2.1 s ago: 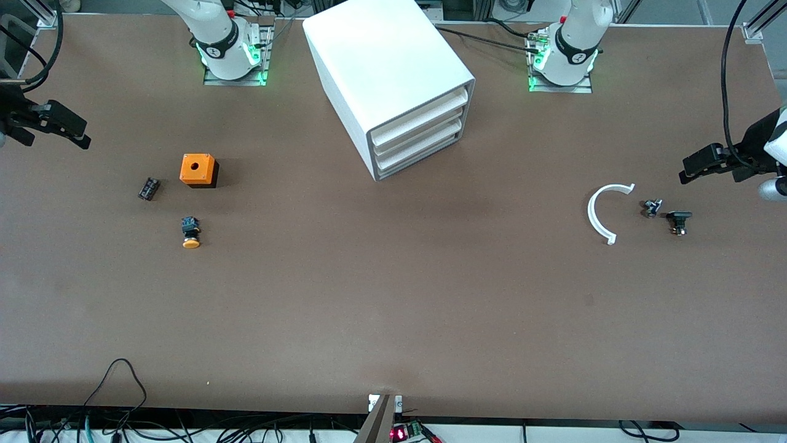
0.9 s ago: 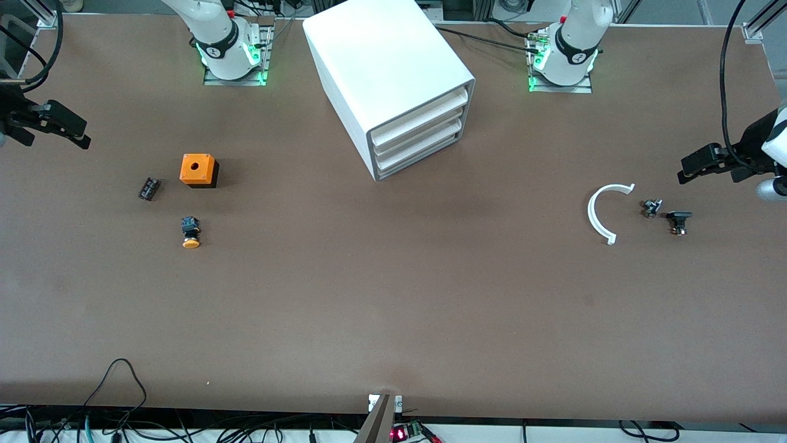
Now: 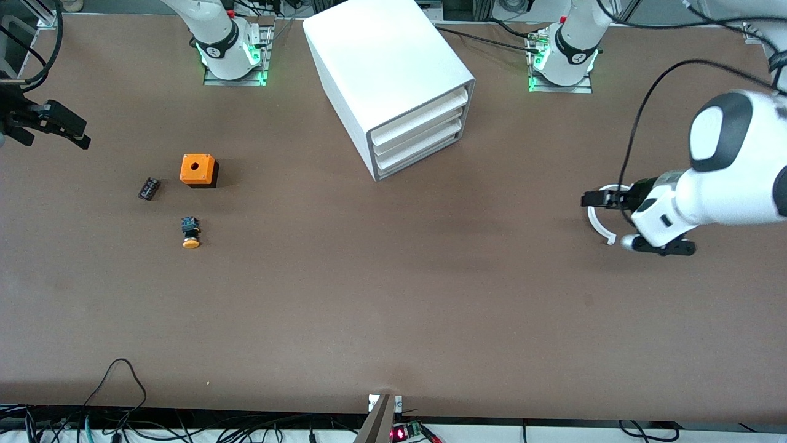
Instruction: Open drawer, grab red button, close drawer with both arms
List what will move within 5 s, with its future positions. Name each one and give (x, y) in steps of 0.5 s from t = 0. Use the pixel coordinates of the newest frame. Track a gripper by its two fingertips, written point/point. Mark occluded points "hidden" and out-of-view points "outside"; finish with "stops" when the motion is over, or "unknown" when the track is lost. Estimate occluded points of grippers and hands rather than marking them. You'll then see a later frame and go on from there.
white drawer: (400, 113) (400, 113) (400, 113) (400, 113) (400, 113) (400, 113) (415, 131) (437, 158) stops
red push button: hidden hidden hidden hidden hidden hidden (421, 144) (440, 172) stops
robot's left gripper: (585, 201)/(622, 204) (524, 191)/(547, 195) (470, 143)/(482, 154) (444, 120)/(454, 133) (434, 113)/(442, 122) (434, 114)/(435, 116) (455, 143)/(456, 145) (472, 173)/(475, 176) (493, 194)/(508, 210) (559, 222)/(579, 239) (643, 204)/(674, 225)
robot's right gripper: (39, 143)/(90, 146) (39, 143)/(90, 146) (40, 143)/(90, 146) (41, 144)/(92, 147) (43, 148)/(94, 151) (58, 155)/(108, 156) (106, 182)/(153, 179) (117, 194)/(164, 190) (166, 198)/(212, 188) (267, 212)/(307, 193) (347, 198)/(380, 173)

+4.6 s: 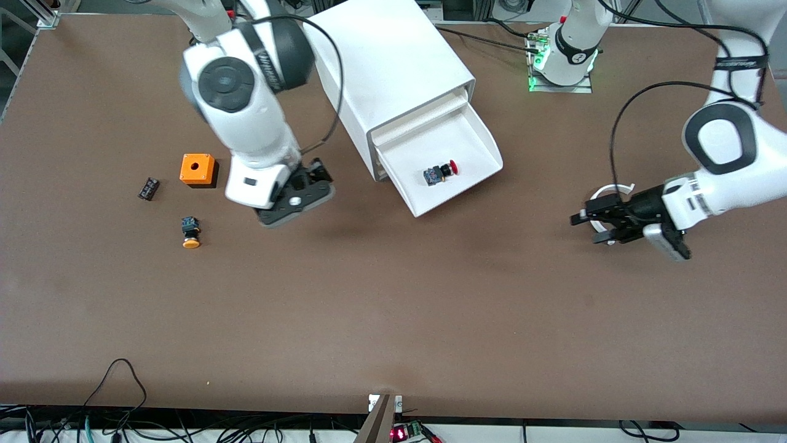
red push button: (440, 172) (440, 172) (440, 172) (440, 172) (440, 172) (440, 172) (440, 172) (440, 172) (447, 170) (437, 184) (360, 223)
robot's left gripper: (572, 222)/(592, 239) (655, 200)/(689, 220) (675, 176)/(724, 181) (666, 176)/(716, 176) (657, 176)/(707, 176) (658, 176)/(708, 177) (658, 178)/(709, 179) (653, 179)/(703, 181) (653, 180)/(703, 182) stops
robot's right gripper: (282, 214)/(321, 194) (360, 192)/(391, 166) (411, 193)/(422, 157) (431, 188)/(429, 153) (433, 185)/(424, 152) (434, 184)/(424, 153) (435, 183)/(426, 154) (434, 180)/(428, 162) (438, 178)/(433, 164) (437, 187)/(436, 172) (340, 232)/(353, 218)

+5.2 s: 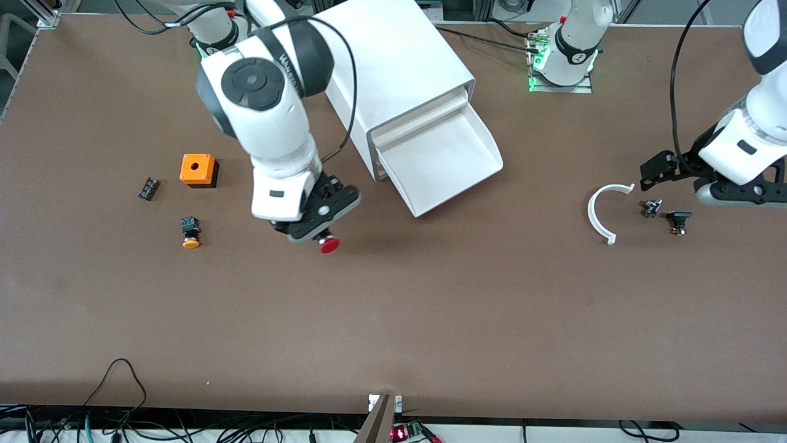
white drawer: (437, 158) (437, 158) (436, 157) (432, 153) (402, 117) stops
red push button: (325, 239) hidden hidden (245, 249) stops
robot's left gripper: (643, 187)/(691, 189) (570, 212)/(609, 203) (499, 229)/(527, 211) (460, 199)/(489, 185) (427, 158)/(458, 150) (415, 142)/(447, 137) (431, 162)/(462, 154) (523, 220)/(558, 212) (616, 189)/(659, 187) (653, 166)/(702, 169) (676, 167)/(726, 168)
robot's right gripper: (308, 232)/(325, 222) (236, 239)/(254, 238) (222, 243)/(237, 244) (230, 239)/(252, 239) (209, 243)/(245, 245) (175, 225)/(217, 230) (118, 209)/(163, 219) (58, 163)/(108, 173) (38, 128)/(89, 133) (44, 126)/(94, 130) (45, 125)/(95, 129)

